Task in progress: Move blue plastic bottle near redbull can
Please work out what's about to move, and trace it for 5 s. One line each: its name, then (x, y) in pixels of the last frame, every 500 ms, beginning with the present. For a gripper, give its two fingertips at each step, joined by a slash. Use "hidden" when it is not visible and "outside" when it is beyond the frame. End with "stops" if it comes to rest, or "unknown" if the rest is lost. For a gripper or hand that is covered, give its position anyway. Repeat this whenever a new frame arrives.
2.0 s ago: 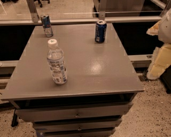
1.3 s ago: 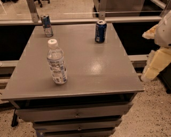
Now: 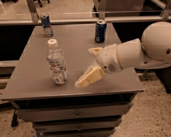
clear plastic water bottle: (57, 64) (57, 64) (57, 64) (57, 64) (57, 64) (54, 64) (53, 64) (58, 58) (73, 38) (73, 34) (73, 30)
robot gripper: (76, 85)/(89, 50) (74, 85)/(87, 49) (66, 84)/(80, 49) (55, 83)/(70, 49) (44, 82)/(61, 49) (39, 79)/(55, 52) (37, 78)/(52, 54) (43, 70)/(56, 50) (60, 48)/(71, 33) (61, 43)/(71, 29) (62, 38)/(71, 25)

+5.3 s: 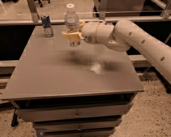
clear plastic water bottle: (73, 27) (69, 24) (65, 20) (61, 19) (55, 20) (54, 23) (55, 23) (56, 24) (58, 24) stops
robot gripper: (62, 34)/(71, 22) (59, 30)/(67, 20) (56, 27)/(64, 17) (52, 25)/(59, 16) (46, 25)/(53, 17) (45, 27)/(52, 18) (46, 28)/(53, 19) (48, 28)/(55, 20) (50, 28)/(57, 21) (50, 28)/(57, 21) (50, 30)/(59, 21)

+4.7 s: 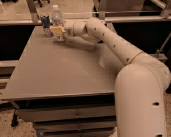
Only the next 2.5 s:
robot gripper: (50, 28)/(57, 21) (49, 31)/(60, 21) (49, 34)/(64, 21) (49, 36)/(67, 20) (54, 38)/(73, 21) (57, 40)/(76, 22)

